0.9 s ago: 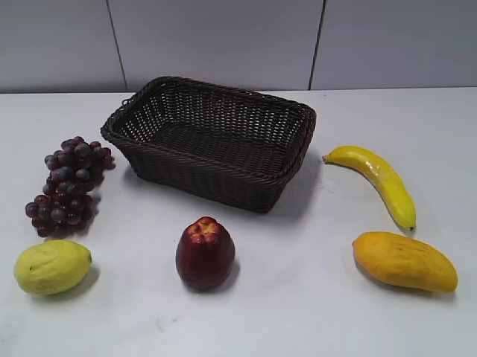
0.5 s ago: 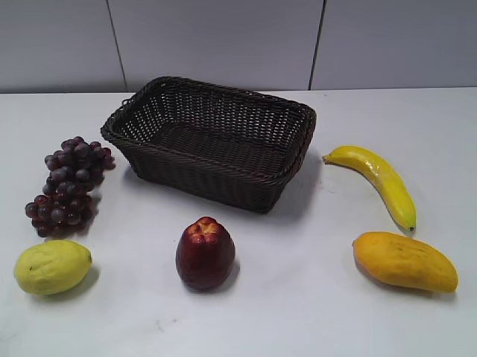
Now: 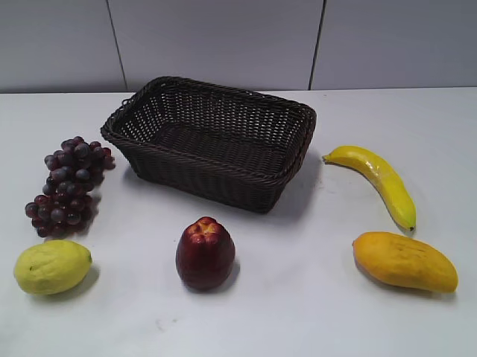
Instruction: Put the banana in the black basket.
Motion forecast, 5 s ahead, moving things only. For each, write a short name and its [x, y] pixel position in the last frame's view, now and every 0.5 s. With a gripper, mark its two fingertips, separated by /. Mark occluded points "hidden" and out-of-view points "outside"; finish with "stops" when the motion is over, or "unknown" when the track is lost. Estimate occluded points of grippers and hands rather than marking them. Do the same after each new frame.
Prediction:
yellow banana: [379, 177] [379, 177] [379, 177] [379, 177] [379, 177] [379, 177] [379, 177] [380, 164] [384, 92] [296, 46] [252, 97]
robot's right gripper: outside outside outside [460, 115]/outside [408, 138]/[454, 133] [374, 164]/[413, 158] [365, 179]/[399, 171] [371, 174]/[390, 170] [382, 94]/[403, 89] [279, 46]/[299, 38] [219, 104]/[236, 94]

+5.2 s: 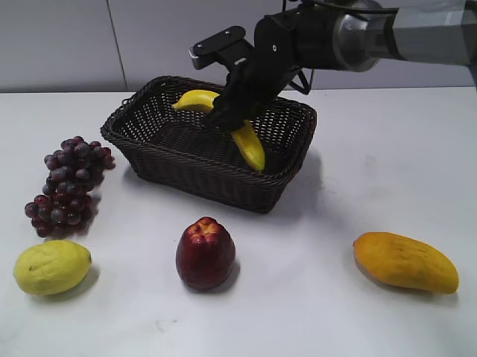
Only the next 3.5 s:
yellow banana: [231, 122] [224, 138] [221, 141] stops
robot's right gripper: [222, 124]/[238, 114] [221, 113]/[248, 94] [314, 13]/outside [465, 15]/outside outside outside stops

